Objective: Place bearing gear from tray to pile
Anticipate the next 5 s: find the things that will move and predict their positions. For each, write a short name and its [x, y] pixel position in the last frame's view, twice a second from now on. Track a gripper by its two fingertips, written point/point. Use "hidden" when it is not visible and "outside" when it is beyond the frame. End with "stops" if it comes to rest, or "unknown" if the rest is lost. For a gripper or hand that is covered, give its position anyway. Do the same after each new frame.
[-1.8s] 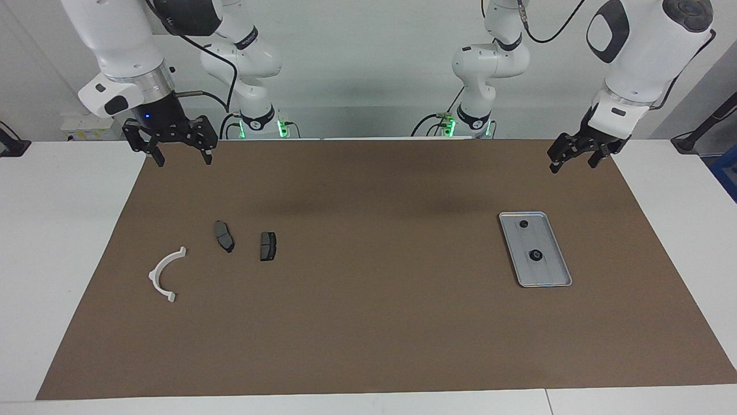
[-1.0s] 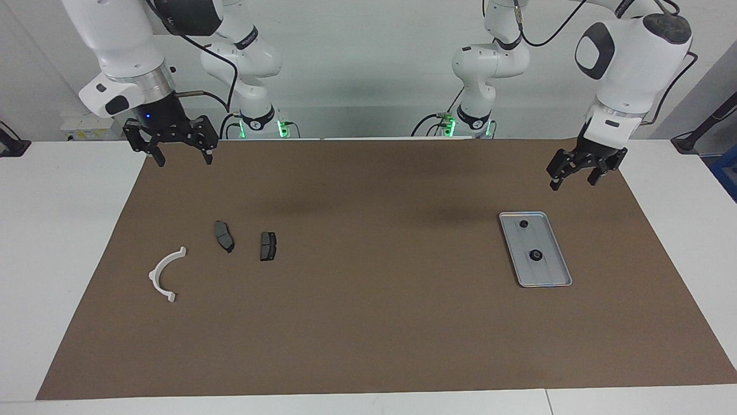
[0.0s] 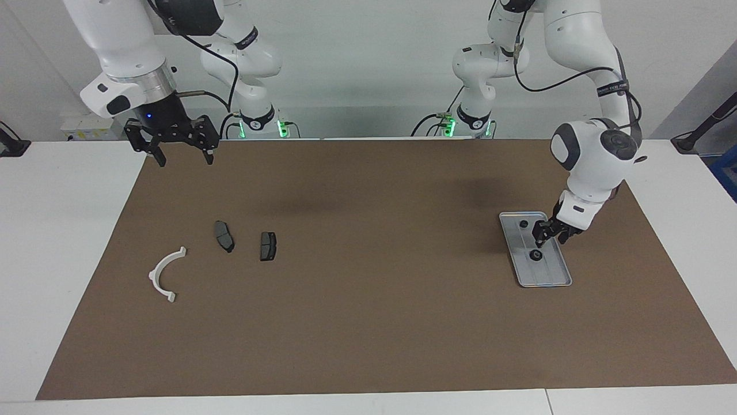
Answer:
large black bearing gear: [536, 255] [536, 255] [536, 255] [536, 255] [536, 255] [533, 255] [459, 247] [409, 246] stops
robot's left gripper: [541, 245]/[562, 241] [538, 259]/[553, 256] [536, 260]/[551, 257] [529, 260]/[544, 256] [530, 259]/[545, 256] [532, 259]/[542, 256] [460, 255]/[470, 250] [397, 250]/[406, 245] [398, 253]/[407, 247] [396, 251]/[415, 240] [461, 234]/[491, 225]
robot's right gripper: [165, 163]/[209, 161] [165, 163]/[209, 161] [164, 159]/[209, 157] [167, 159]/[212, 157] [172, 159]/[216, 156] [176, 159]/[221, 155] [176, 159]/[221, 155] [176, 159]/[221, 155] [177, 159]/[221, 156] [178, 159]/[222, 155] [203, 156]/[246, 153]

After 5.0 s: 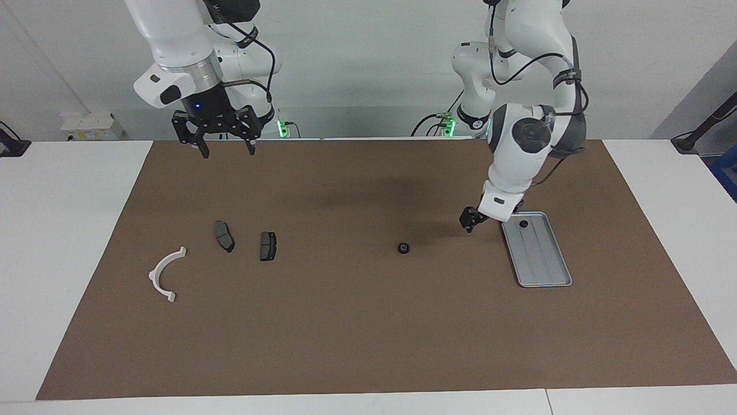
large black bearing gear: [403, 248] [403, 248] [403, 248] [403, 248] [403, 248] [403, 248] [403, 248] [406, 249] [407, 249] [361, 248] [298, 253]
small black bearing gear: [523, 224] [523, 224] [523, 224] [523, 224] [523, 224] [523, 224] [523, 224] [523, 224] [521, 224] [498, 225] [461, 230]
robot's left gripper: [469, 232]/[498, 223] [519, 220]/[545, 216] [524, 223]/[541, 220] [519, 223]/[536, 220] [515, 224]/[532, 221] [517, 225]/[531, 222] [517, 226]/[532, 224] [517, 227]/[531, 225] [519, 227]/[526, 226] [523, 227]/[530, 225] [460, 231]/[467, 228]
robot's right gripper: [209, 155]/[252, 152] [295, 169]/[333, 172] [352, 203]/[384, 212] [378, 232]/[409, 242] [387, 240]/[416, 250] [391, 242]/[417, 252] [395, 247]/[418, 255] [399, 253]/[412, 258] [400, 254]/[410, 258] [382, 254]/[393, 258] [286, 258]/[300, 257]

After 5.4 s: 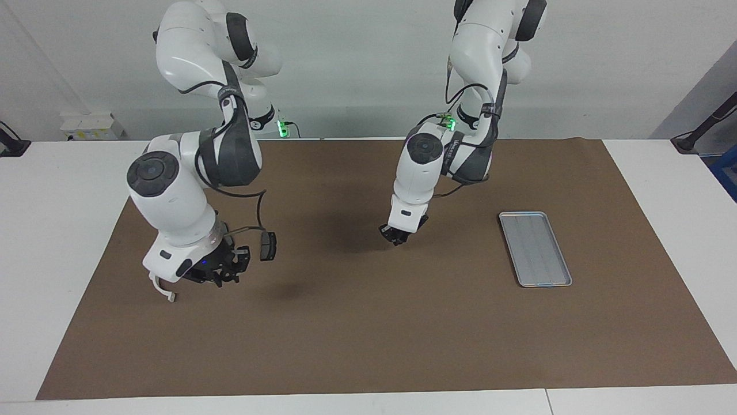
large black bearing gear: [223, 278] [215, 307] [220, 310] stops
small black bearing gear: [396, 241] [397, 251] [398, 251] [398, 251] [398, 251] [398, 251] [398, 251] [398, 251] [398, 251] [399, 252] [390, 257]
robot's left gripper: [396, 245]/[403, 242] [396, 255]/[403, 252] [394, 257]/[406, 251] [443, 241]/[470, 226] [534, 172]/[566, 161] [545, 165]/[579, 157] [549, 170]/[582, 162] [545, 169]/[578, 162] [551, 158]/[584, 151] stops
robot's right gripper: [220, 284]/[234, 281] [209, 313]/[223, 309] [217, 320]/[229, 316] [213, 319]/[237, 312] [270, 269]/[306, 269] [356, 226]/[387, 236] [380, 231]/[409, 241] [384, 241]/[413, 251] [385, 249]/[411, 258] [395, 254]/[403, 257] [391, 256]/[398, 259]

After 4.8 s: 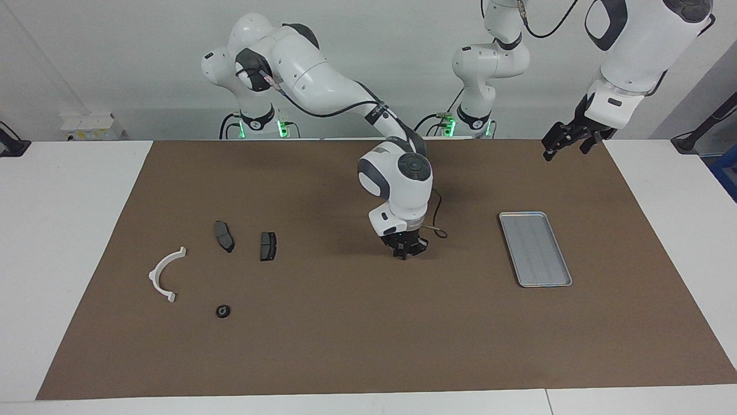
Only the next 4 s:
small black bearing gear: [400, 252] [348, 271] [284, 295] [264, 309] stops
robot's right gripper: [396, 255]/[404, 258] [346, 271]/[354, 273] [273, 299]/[283, 299] [259, 313]/[268, 312] [255, 313]/[274, 311] [243, 311]/[279, 308] [220, 290]/[259, 286] [198, 222]/[241, 220] [173, 160]/[219, 155]

